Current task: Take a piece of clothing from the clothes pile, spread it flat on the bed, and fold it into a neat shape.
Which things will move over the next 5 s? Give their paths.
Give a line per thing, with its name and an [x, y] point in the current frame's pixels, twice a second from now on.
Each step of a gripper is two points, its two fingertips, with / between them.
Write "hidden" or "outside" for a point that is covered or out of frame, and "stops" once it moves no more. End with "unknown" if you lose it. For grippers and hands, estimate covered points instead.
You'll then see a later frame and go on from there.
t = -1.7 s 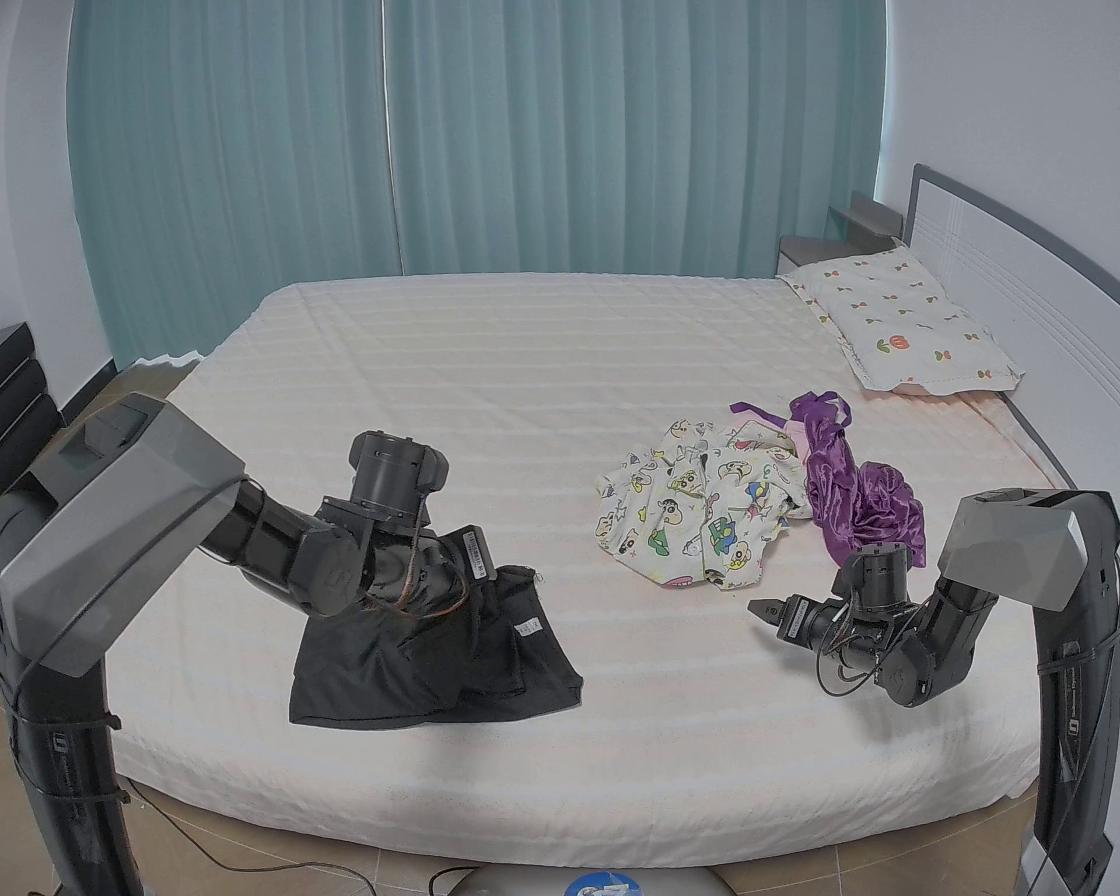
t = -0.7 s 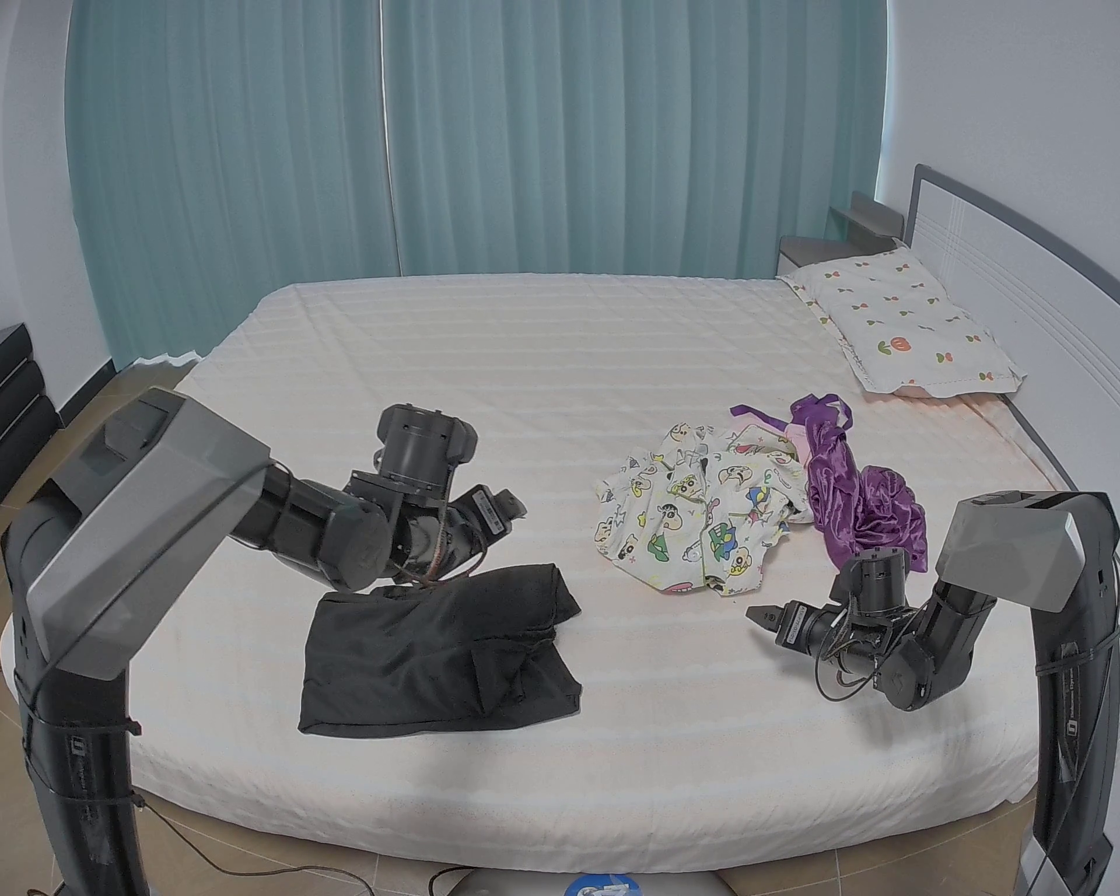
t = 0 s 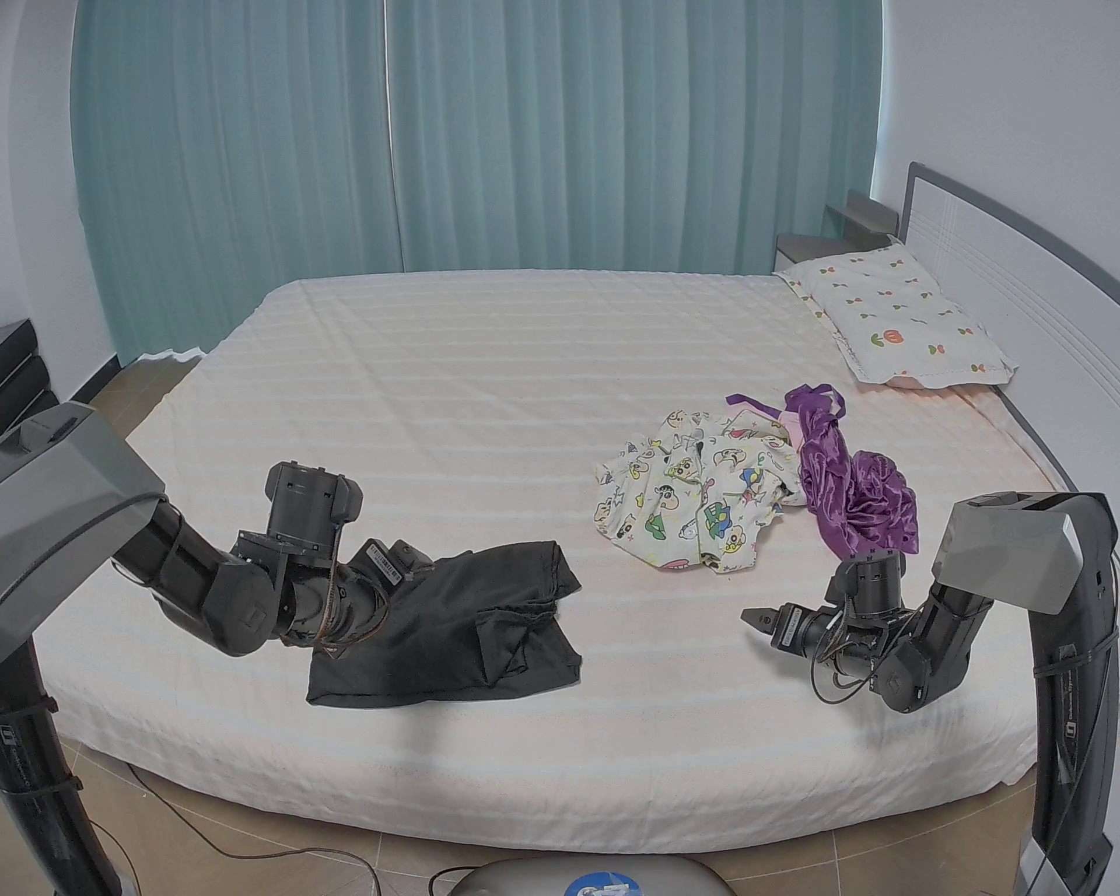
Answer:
black shorts: [445, 628] [491, 629] [538, 629] [580, 630] [602, 633] [624, 635] [638, 638] [641, 639] [644, 640] [648, 648] [651, 656]
robot's left gripper: [371, 628]/[426, 564] [350, 633]/[388, 562] [336, 644]/[369, 575] stops
robot's right gripper: [747, 609]/[803, 628] [745, 608]/[801, 628] [720, 594]/[780, 615] [667, 581]/[729, 603] [677, 577]/[741, 596] [727, 614]/[731, 614] [771, 625]/[775, 625] [793, 647]/[796, 647] [764, 638]/[827, 637] [752, 578]/[813, 599] [720, 562]/[774, 590]

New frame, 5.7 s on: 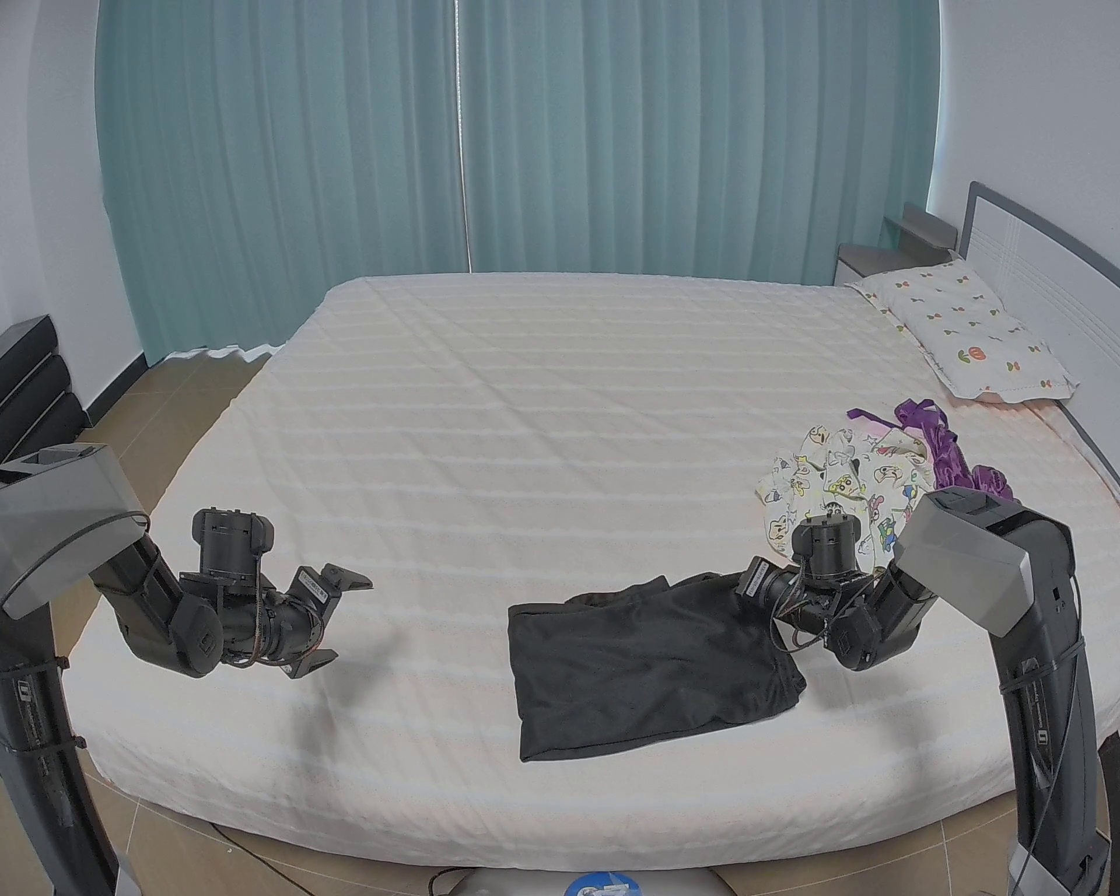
black shorts: [653, 667] [654, 666] [655, 665] [652, 653] [647, 622] [646, 616] [650, 617] [651, 618] [655, 643] [658, 664] [660, 676]
robot's right gripper: [749, 573]/[752, 575] [763, 569]/[766, 571] [744, 551]/[793, 582] [743, 596]/[797, 620] [750, 613]/[806, 629] [780, 633]/[784, 633] [797, 632]/[800, 633] [769, 614]/[826, 626] [760, 556]/[810, 586] [738, 554]/[784, 586] [763, 574]/[768, 578]

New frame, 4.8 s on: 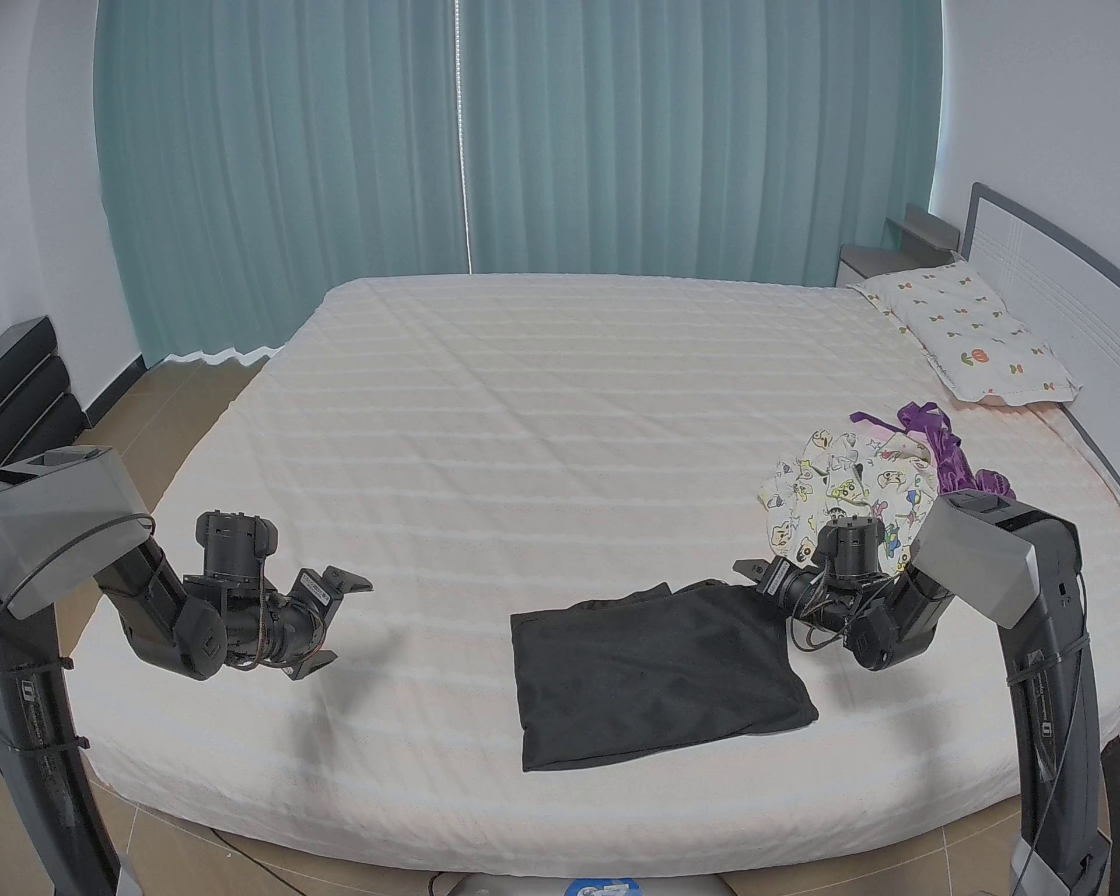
robot's right gripper: [743, 563]/[778, 587] [772, 573]/[775, 575] [780, 569]/[783, 571] [764, 558]/[812, 590] [747, 610]/[799, 623] [731, 627]/[782, 635] [719, 634]/[769, 638] [694, 645]/[746, 646] [689, 645]/[735, 645] [720, 647]/[727, 647] [737, 643]/[744, 644]

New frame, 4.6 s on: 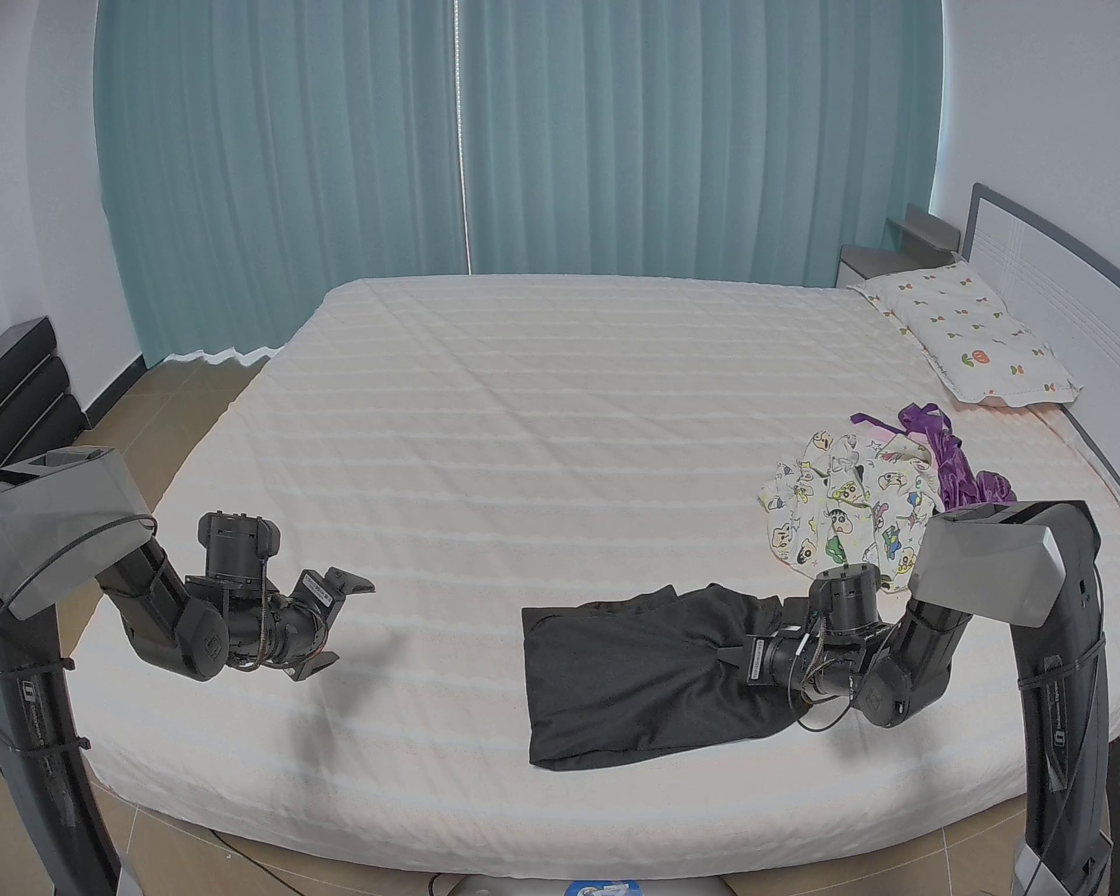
black shorts: [667, 675] [672, 675] [675, 674] [675, 664] [675, 649] [675, 650] [674, 652] [674, 653] [667, 661] [662, 667] [663, 670]
robot's right gripper: [728, 645]/[735, 646] [738, 643]/[745, 643] [742, 638]/[748, 639] [743, 638]/[749, 638] [748, 633]/[755, 634] [754, 633]/[760, 633] [756, 630]/[762, 631] [756, 629]/[762, 630] [754, 632]/[761, 633] [755, 617]/[808, 628] [756, 606]/[806, 631]

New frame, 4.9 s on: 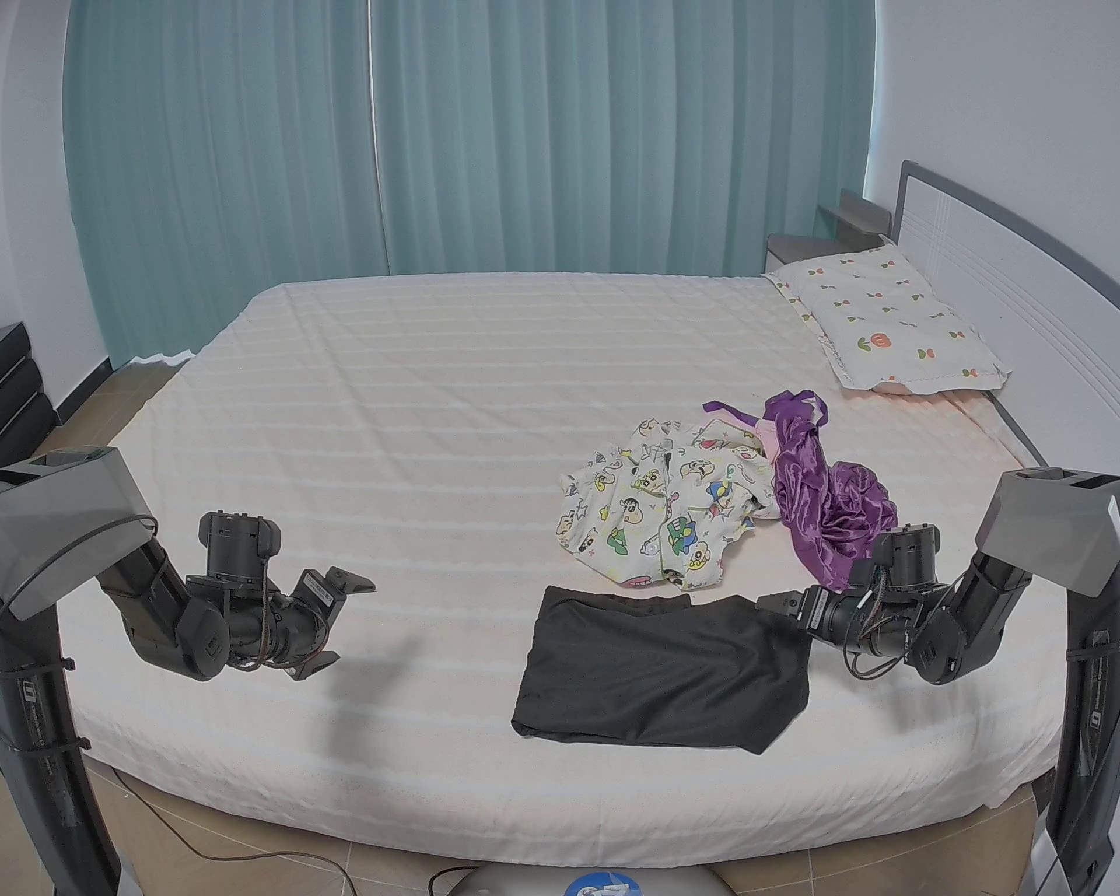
black shorts: [663, 670] [663, 670] [663, 670] [663, 670] [663, 670] [662, 670] [665, 669] [663, 651] [661, 630] stops
robot's right gripper: [759, 602]/[809, 627] [750, 597]/[797, 630] [787, 594]/[789, 596] [783, 583]/[811, 605] [768, 609]/[784, 621] [789, 601]/[792, 603] [771, 581]/[818, 615] [766, 629]/[820, 644] [760, 652]/[804, 662] [790, 673]/[793, 674] [779, 679]/[815, 680]

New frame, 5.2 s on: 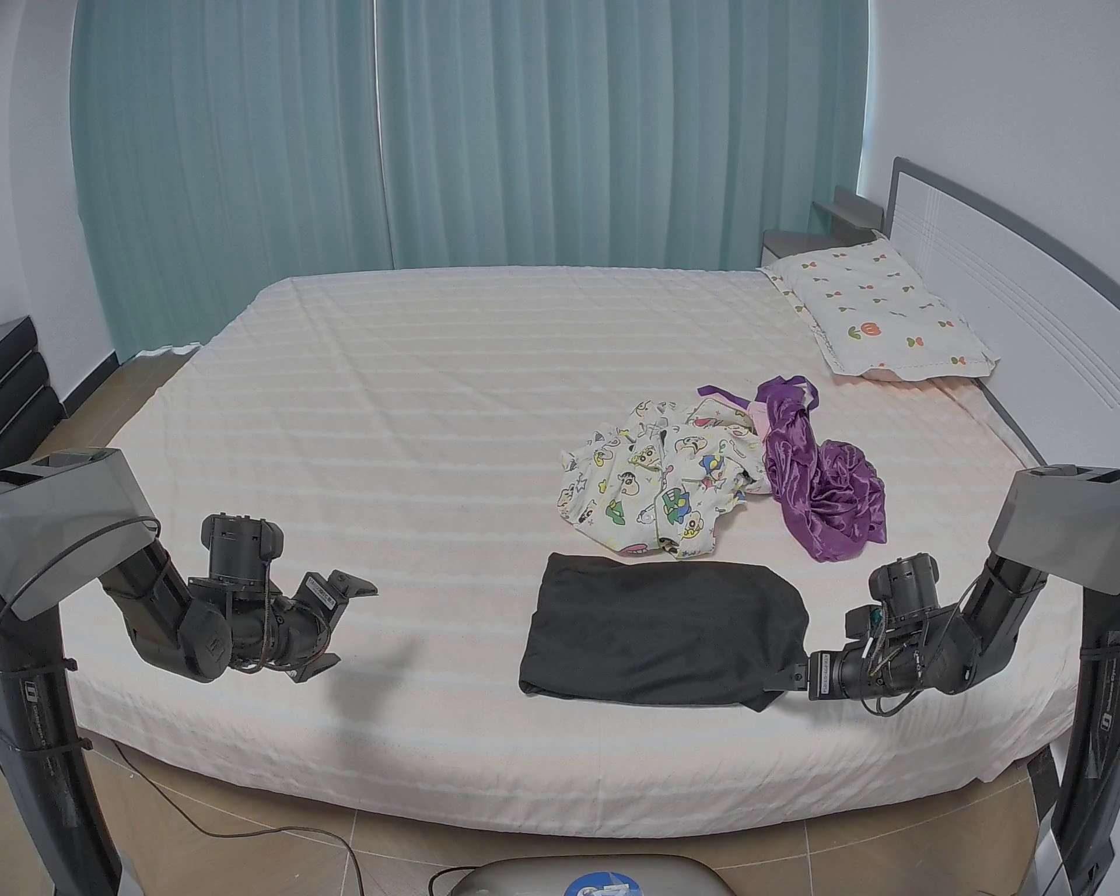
robot's left gripper: [339, 655]/[376, 590] [340, 655]/[376, 590] [340, 655]/[376, 591] [339, 655]/[376, 591] [340, 655]/[376, 591] [340, 655]/[376, 591] [339, 655]/[376, 591] [328, 629]/[362, 564] [282, 563]/[324, 496] [143, 512]/[189, 444] [27, 603]/[66, 576]
robot's right gripper: [765, 681]/[823, 682] [764, 691]/[792, 690] [785, 694]/[788, 693] [741, 689]/[796, 688] [762, 689]/[767, 689] [773, 694]/[776, 694] [748, 687]/[806, 688] [769, 623]/[832, 628] [815, 545]/[878, 569] [949, 508]/[1002, 539] [1046, 658]/[1088, 654]

